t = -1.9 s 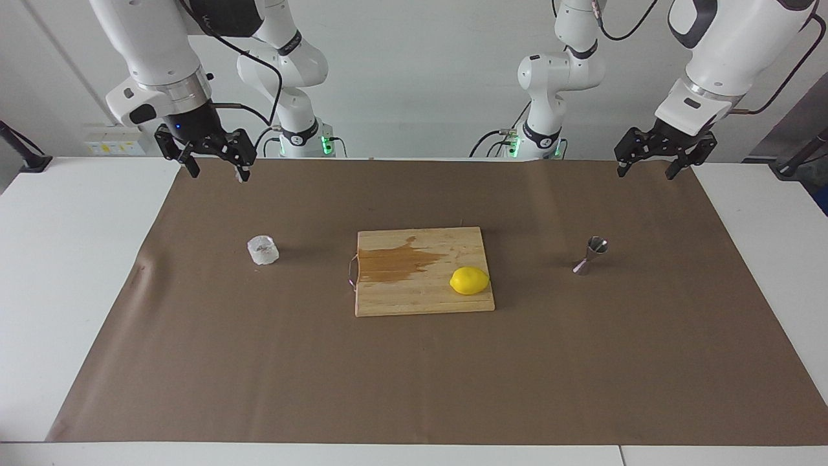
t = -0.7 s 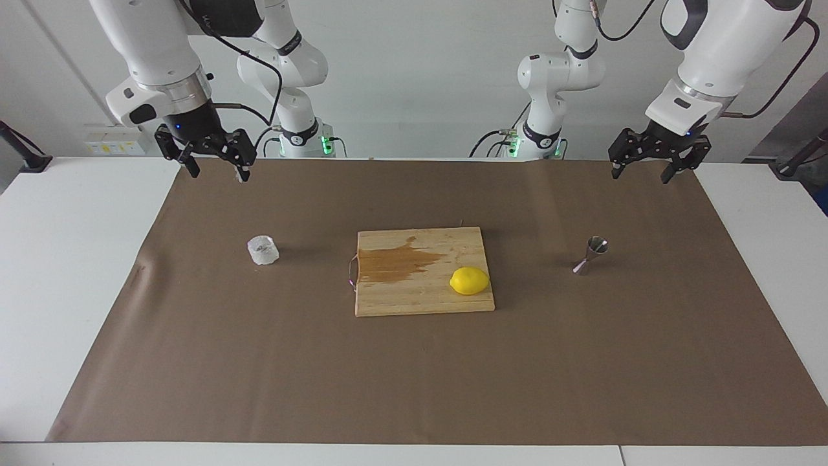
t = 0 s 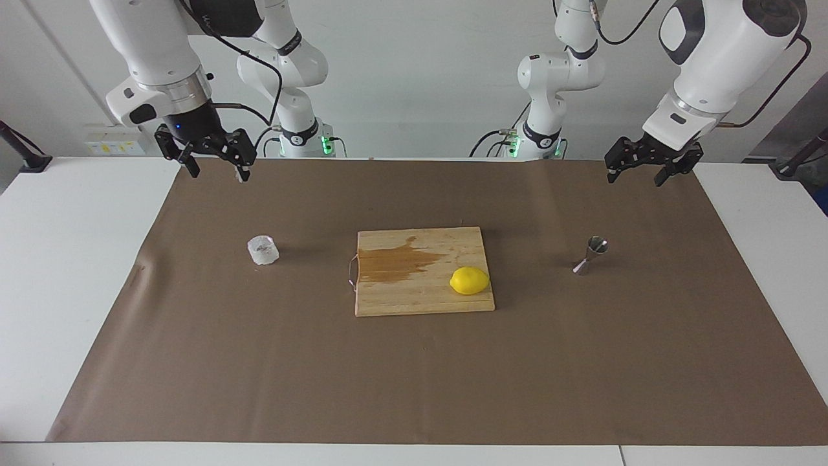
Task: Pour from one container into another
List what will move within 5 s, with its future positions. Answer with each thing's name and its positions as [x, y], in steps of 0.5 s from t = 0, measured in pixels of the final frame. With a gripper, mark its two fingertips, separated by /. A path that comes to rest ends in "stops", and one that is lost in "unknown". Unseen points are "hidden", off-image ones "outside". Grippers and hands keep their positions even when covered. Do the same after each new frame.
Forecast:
robot's left gripper: [614, 180]/[657, 183] [618, 228]/[652, 218] [620, 256]/[624, 228] [627, 255]/[610, 224] [622, 253]/[595, 226] [620, 258]/[590, 233] [615, 260]/[586, 235] [611, 259]/[585, 237] [605, 257]/[590, 244] [606, 256]/[590, 243] [603, 241]/[588, 225]

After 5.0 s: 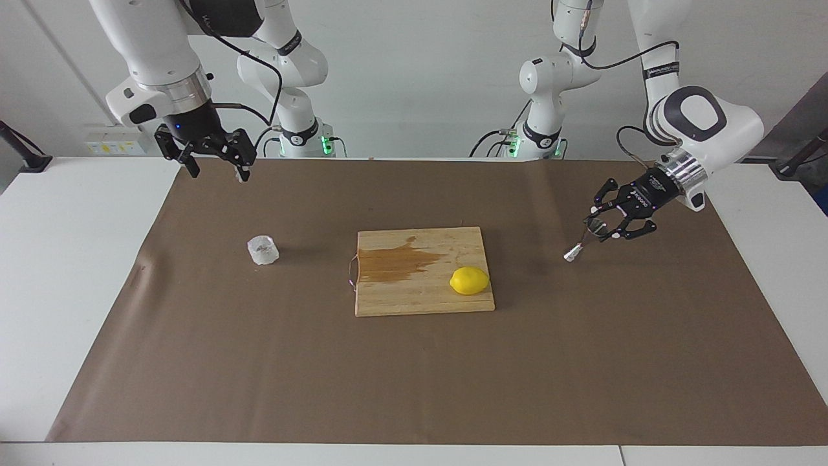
metal jigger: [583, 241] [550, 234] [462, 243] [412, 245] [394, 250] stops
robot's left gripper: [603, 241]/[588, 225] [569, 236]/[554, 218] [465, 241]/[449, 226] [411, 238]/[396, 225] [403, 253]/[388, 241] [403, 255]/[385, 239] [410, 250]/[382, 225] [448, 268]/[425, 239] [520, 280]/[504, 248] [565, 284]/[558, 254] [610, 276]/[612, 251]

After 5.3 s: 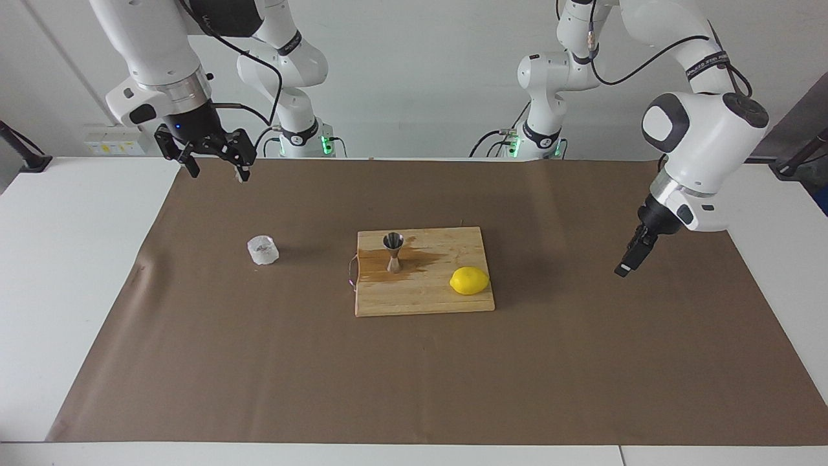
robot's left gripper: [623, 273]/[634, 251] [639, 267]/[665, 254] [642, 242]/[677, 234] [640, 210]/[681, 203] [625, 184]/[669, 181] [628, 164]/[672, 162] stops
robot's right gripper: [198, 174]/[244, 177] [195, 174]/[241, 178] [179, 171]/[225, 177] [181, 169]/[226, 175] [180, 174]/[227, 176] [173, 205]/[220, 194] [208, 236]/[238, 209] [233, 242]/[254, 212] [242, 255]/[253, 226] [245, 264]/[251, 235] [255, 269]/[260, 242]

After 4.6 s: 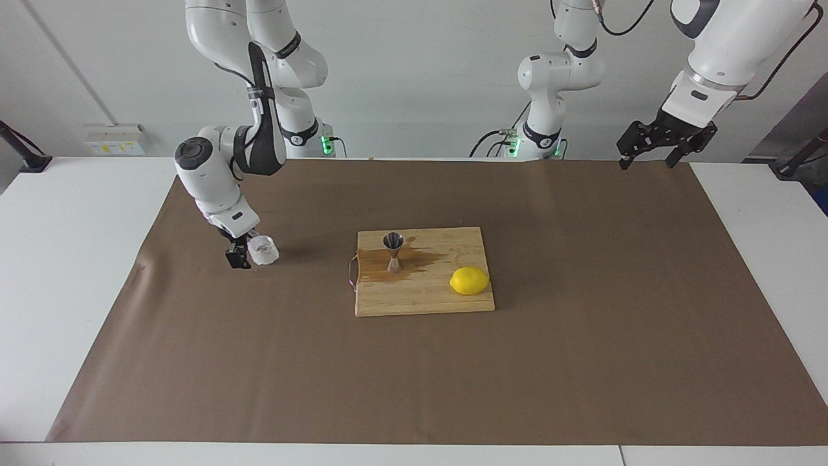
small translucent white cup: [263, 250] [263, 250] [264, 251] [264, 254] [291, 250] [317, 243] [330, 237] [333, 230] [345, 222] [362, 227] [371, 231]
robot's right gripper: [247, 267]/[253, 239] [258, 269]/[263, 242] [263, 265]/[266, 250] [262, 268]/[265, 252] [287, 265]/[291, 249] [310, 260]/[315, 243] [322, 251]/[325, 234] [334, 245]/[334, 228] [343, 237]/[343, 220] [359, 243]/[357, 226] [370, 247]/[367, 231]

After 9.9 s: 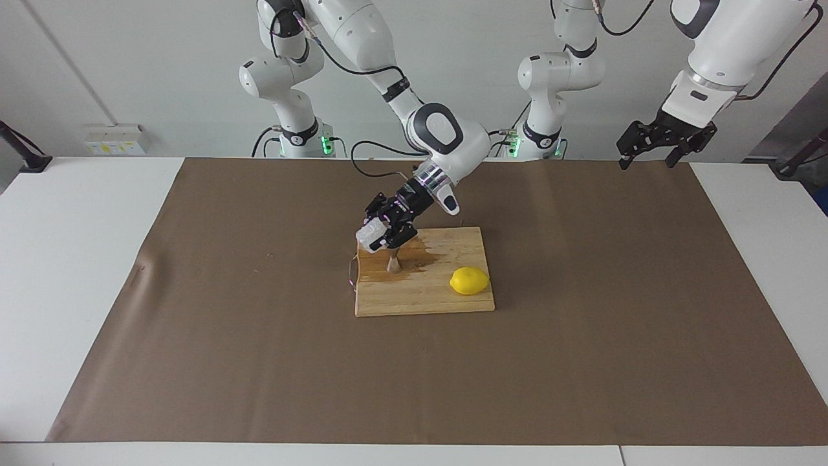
small translucent white cup: [371, 234] [341, 237] [310, 243] [278, 256] [256, 269] [246, 261] [242, 256] stops
robot's right gripper: [372, 249]/[361, 236] [351, 249]/[345, 236] [306, 258]/[310, 243] [269, 271]/[278, 254] [250, 282]/[257, 265] [244, 274]/[249, 256] [239, 270]/[245, 245] [223, 271]/[235, 239] [204, 267]/[233, 239] [188, 256]/[232, 241] [186, 230]/[232, 231]

